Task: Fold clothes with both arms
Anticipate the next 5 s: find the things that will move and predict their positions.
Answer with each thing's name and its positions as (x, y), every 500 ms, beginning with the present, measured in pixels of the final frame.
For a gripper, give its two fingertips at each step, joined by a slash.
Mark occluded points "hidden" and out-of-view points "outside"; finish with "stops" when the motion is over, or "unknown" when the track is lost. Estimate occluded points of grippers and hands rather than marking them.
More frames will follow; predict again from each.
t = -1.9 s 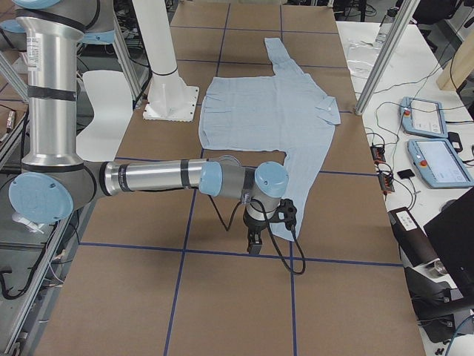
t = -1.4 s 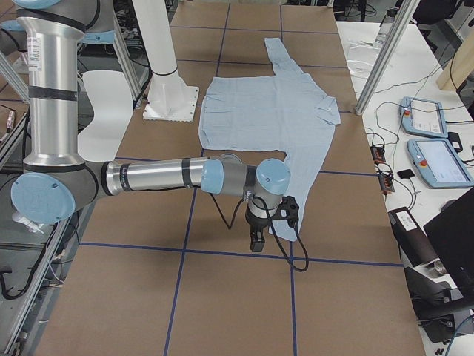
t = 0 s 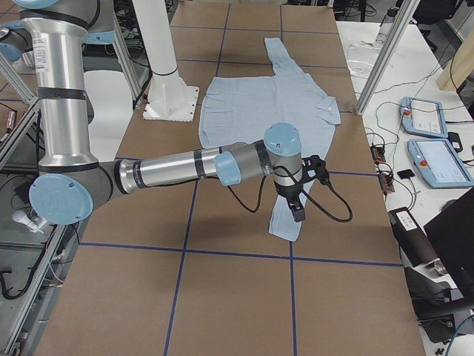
robot's right gripper: (287, 196)/(297, 219) (292, 183)/(300, 205) (291, 197)/(295, 218) (288, 215)/(291, 233) (287, 224)/(292, 237) (290, 231)/(295, 243) (293, 234)/(297, 245) (298, 233)/(302, 242) (295, 235)/(299, 244) (294, 236)/(297, 243) (297, 236)/(297, 236)

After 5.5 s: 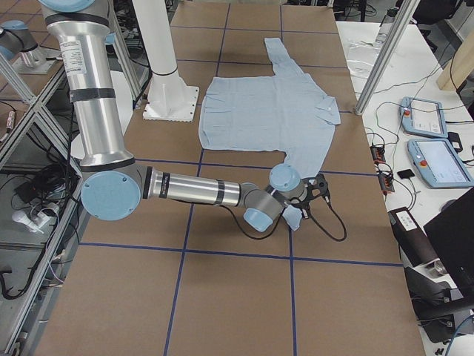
light blue long-sleeved shirt: (276, 121) (275, 118) (274, 115) (273, 113) stops
robot's left gripper: outside outside outside outside outside outside outside outside outside outside (278, 6)/(273, 11)
robot's right gripper: (307, 208)/(307, 208) (314, 156)/(314, 156) (312, 115)/(312, 115) (307, 84)/(307, 84) (306, 73)/(306, 73) (300, 69)/(300, 69) (295, 72)/(295, 73) (295, 64)/(295, 72) (304, 61)/(303, 73) (315, 79)/(317, 92) (319, 107)/(325, 123)

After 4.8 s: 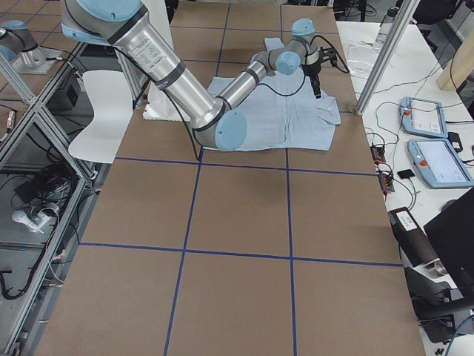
robot's left gripper: (280, 1)/(274, 6) (277, 13)/(273, 18) (274, 26)/(272, 31) (270, 35)/(270, 37) (268, 36)/(267, 39) (266, 38)/(265, 41) (265, 39)/(264, 42) (265, 39)/(264, 42) (264, 41)/(264, 41) (268, 40)/(268, 40) (283, 42)/(283, 42)
robot's right gripper: (318, 95)/(323, 109) (315, 122)/(322, 139) (310, 125)/(318, 143) stops

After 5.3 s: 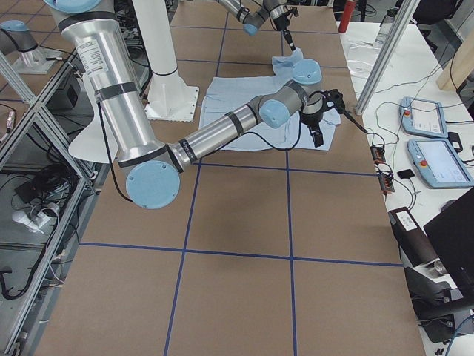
robot's left gripper: (294, 54)/(294, 53) (297, 80)/(297, 80) (289, 99)/(289, 99) (281, 110)/(281, 110) (276, 114)/(276, 114) (277, 112)/(274, 115) (273, 97)/(270, 102) (259, 70)/(255, 74) (231, 68)/(229, 72) (214, 75)/(213, 80) (211, 79)/(211, 83)
robot's right gripper: (310, 128)/(317, 146) (310, 128)/(317, 147) (310, 128)/(317, 147) (310, 128)/(317, 147) (310, 128)/(317, 146) (310, 126)/(317, 145) (301, 117)/(304, 135) (264, 112)/(263, 128) (235, 115)/(231, 131) (230, 115)/(226, 130) (230, 115)/(226, 131)

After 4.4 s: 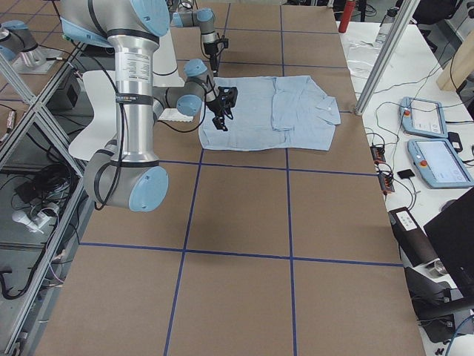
robot's right gripper: (230, 115)/(226, 130) (230, 115)/(226, 130) (230, 115)/(227, 131) (230, 115)/(227, 131) (230, 116)/(226, 131) (227, 121)/(223, 137) (220, 135)/(216, 149) (214, 141)/(210, 152) (212, 142)/(209, 151) (213, 144)/(210, 151) (212, 147)/(212, 148)

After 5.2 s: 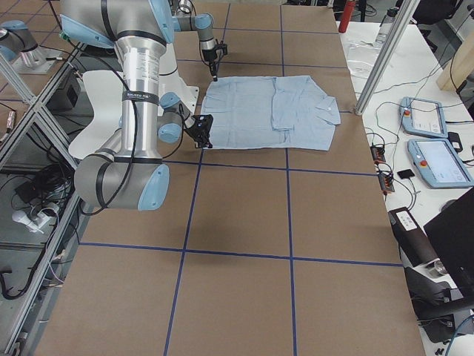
light blue long-sleeved shirt: (269, 113) (263, 110) (259, 106) (263, 109) (268, 112) (271, 114) (274, 114) stops
robot's left gripper: (216, 82)/(216, 82) (216, 78)/(216, 78) (207, 50)/(207, 50) (220, 46)/(220, 46) (252, 51)/(252, 51) (272, 57)/(272, 57) (282, 71)/(282, 71) (286, 76)/(286, 76) (291, 74)/(291, 74) (292, 73)/(291, 74) (285, 63)/(283, 71)
robot's right gripper: (211, 147)/(211, 148) (208, 140)/(208, 140) (200, 116)/(200, 116) (210, 104)/(210, 104) (246, 101)/(246, 101) (276, 112)/(276, 112) (293, 137)/(293, 137) (301, 145)/(301, 145) (306, 137)/(306, 137) (306, 141)/(306, 142) (307, 133)/(306, 146)

